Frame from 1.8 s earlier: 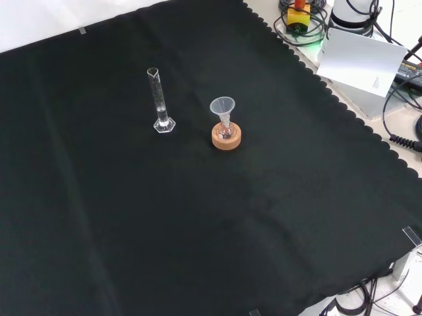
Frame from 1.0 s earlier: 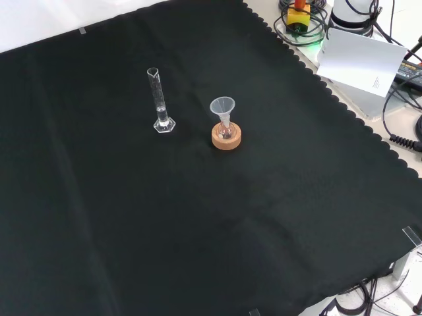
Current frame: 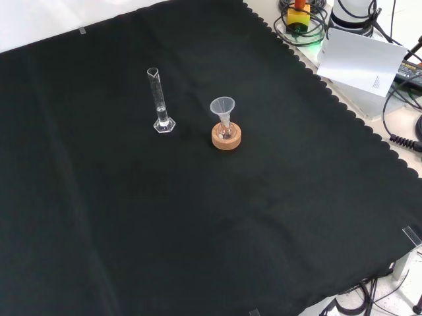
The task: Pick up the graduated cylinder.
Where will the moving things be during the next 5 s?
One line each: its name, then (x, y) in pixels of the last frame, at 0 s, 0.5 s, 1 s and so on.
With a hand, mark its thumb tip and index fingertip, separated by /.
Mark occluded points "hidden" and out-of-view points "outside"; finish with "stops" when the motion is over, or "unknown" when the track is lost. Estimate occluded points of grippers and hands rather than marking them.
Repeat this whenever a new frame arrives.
white and black robot hand: outside outside (174, 35)/(136, 30) (173, 46)/(133, 42) (172, 57)/(133, 55) (171, 63)/(132, 63) (172, 73)/(134, 74) (174, 83)/(137, 86) (175, 93)/(140, 96) (175, 98)/(141, 102) (175, 100)/(143, 106)

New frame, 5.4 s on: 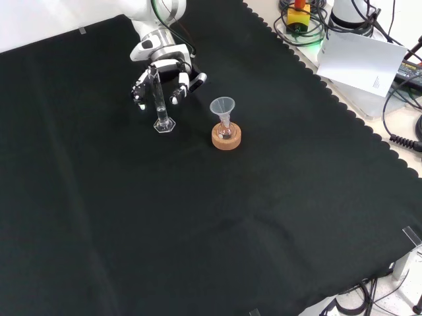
clear glass graduated cylinder: (159, 101) (159, 101) (159, 101) (159, 101) (159, 101) (158, 99) (159, 97) (160, 87) (166, 72) (183, 63) (198, 64)
white and black robot hand: (174, 102)/(143, 108) (172, 102)/(146, 109) (170, 103)/(148, 110) (169, 104)/(149, 111) (167, 104)/(150, 111) (166, 103)/(150, 110) (167, 102)/(151, 107) (170, 94)/(151, 98) (177, 81)/(157, 83) (193, 70)/(173, 72) (209, 68)/(190, 73)

